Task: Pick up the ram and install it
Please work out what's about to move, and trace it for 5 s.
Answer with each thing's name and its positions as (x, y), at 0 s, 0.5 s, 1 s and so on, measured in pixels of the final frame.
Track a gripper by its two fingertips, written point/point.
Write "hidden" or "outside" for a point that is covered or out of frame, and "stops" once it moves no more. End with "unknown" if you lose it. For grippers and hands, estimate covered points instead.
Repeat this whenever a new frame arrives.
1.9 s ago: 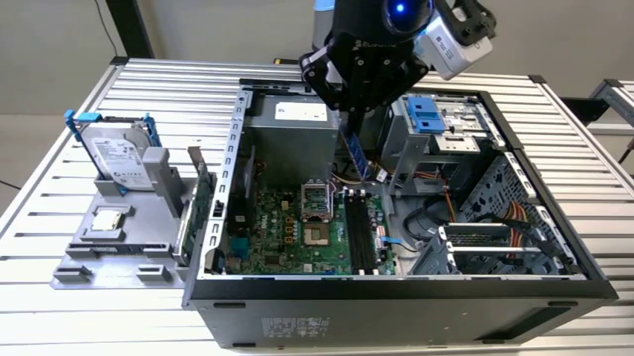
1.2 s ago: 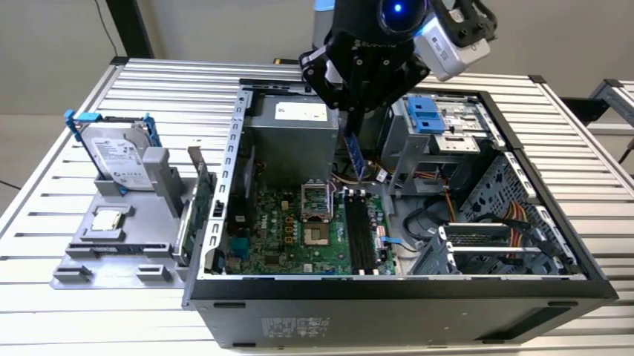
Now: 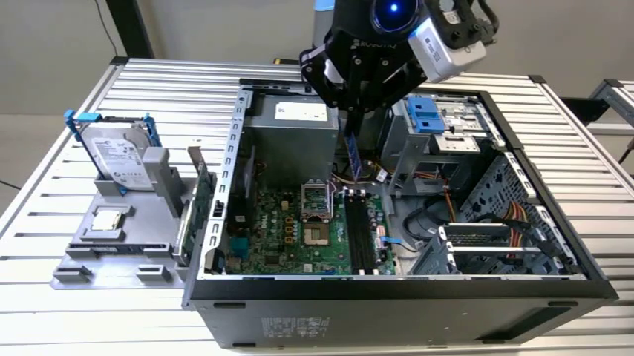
blue RAM stick: (351, 139) (350, 139) (351, 140) (353, 140) (356, 140) (360, 141) (367, 141) (374, 143) (379, 144) (383, 144) (386, 145)
gripper: (350, 131)/(350, 131) (350, 131)/(350, 131) (350, 131)/(350, 131) (351, 131)/(351, 131) (355, 131)/(355, 131) (362, 132)/(362, 132) (368, 133)/(368, 133) (375, 134)/(375, 134) (380, 136)/(380, 136) (384, 137)/(384, 137) (385, 138)/(385, 138)

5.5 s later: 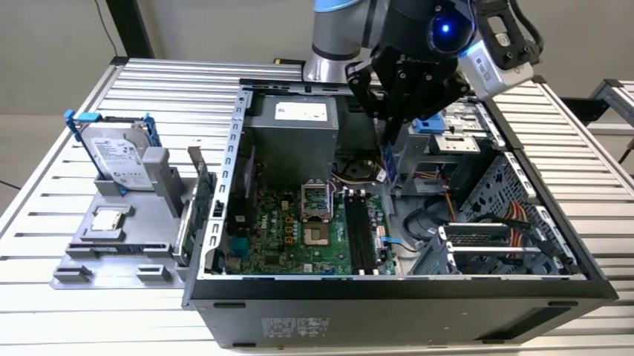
blue RAM stick: (386, 147) (387, 150) (388, 152) (388, 155) (388, 158) (388, 161) (388, 165) (387, 168) (386, 171) (386, 175) (385, 177)
gripper: (386, 140)/(386, 140) (387, 142)/(387, 142) (387, 145)/(387, 145) (388, 148)/(388, 148) (388, 151)/(388, 151) (388, 154)/(388, 154) (387, 156)/(387, 156) (386, 159)/(386, 159) (386, 162)/(386, 162) (384, 167)/(384, 167) (384, 169)/(384, 169)

